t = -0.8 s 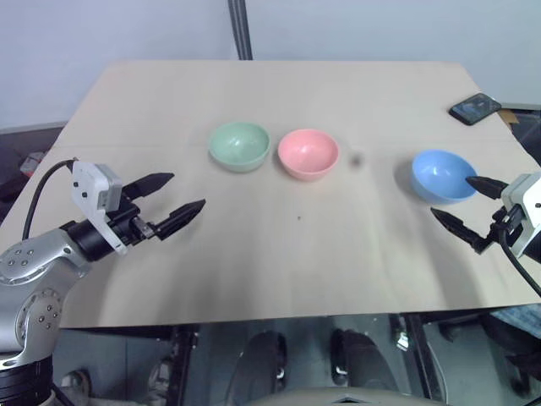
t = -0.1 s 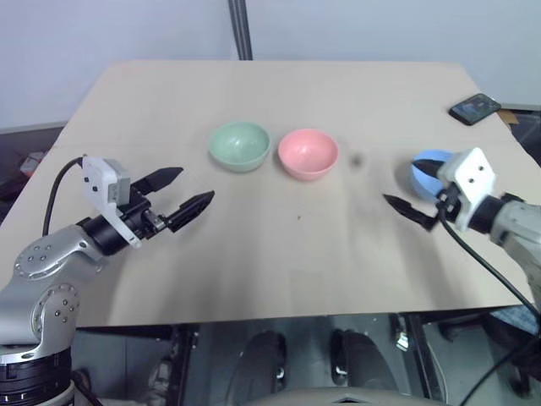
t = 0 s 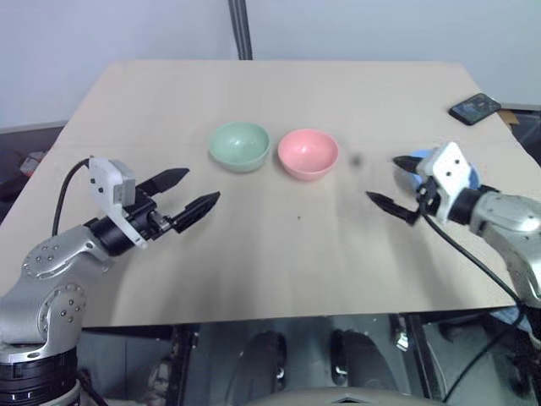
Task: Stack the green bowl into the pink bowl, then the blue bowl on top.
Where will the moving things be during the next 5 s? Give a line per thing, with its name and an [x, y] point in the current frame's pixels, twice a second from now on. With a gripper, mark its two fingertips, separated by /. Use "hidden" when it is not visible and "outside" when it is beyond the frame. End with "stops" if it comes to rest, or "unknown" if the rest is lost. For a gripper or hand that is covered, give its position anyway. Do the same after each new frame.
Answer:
pink bowl: [309, 154] [307, 154] [304, 169] [305, 202] [307, 209] stops
green bowl: [238, 146] [238, 146] [238, 146] [238, 146] [236, 149] [231, 150] [227, 149] [229, 148] [251, 145] [291, 180] [309, 205]
left gripper: [189, 170]/[221, 192] [190, 181]/[221, 206] [183, 183]/[218, 208] [180, 179]/[217, 202] [212, 153]/[234, 186] [233, 141]/[241, 170] [225, 145]/[237, 173] [223, 156]/[229, 184] [250, 162]/[254, 178] [293, 190]/[290, 208] [292, 180]/[296, 216]
right gripper: [392, 159]/[365, 192] [325, 165]/[315, 191] [308, 189]/[301, 202] [310, 210]/[311, 242] [334, 181]/[322, 219] [355, 153]/[330, 192] [359, 151]/[333, 189] [352, 151]/[328, 190] [364, 157]/[339, 194] [393, 169]/[365, 202] [418, 167]/[387, 196]

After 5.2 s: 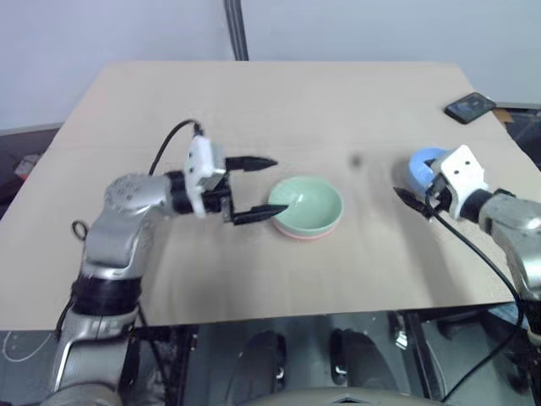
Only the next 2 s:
blue bowl: [444, 176] [447, 171] [442, 158] [311, 172] [311, 200]
left gripper: [278, 162]/[288, 206] [262, 167]/[276, 209] [248, 172]/[265, 211] [234, 178]/[253, 212] [229, 179]/[251, 213]
right gripper: [423, 162]/[393, 188] [425, 170]/[404, 185] [420, 172]/[406, 177] [306, 197]/[293, 210] [313, 176]/[304, 217]

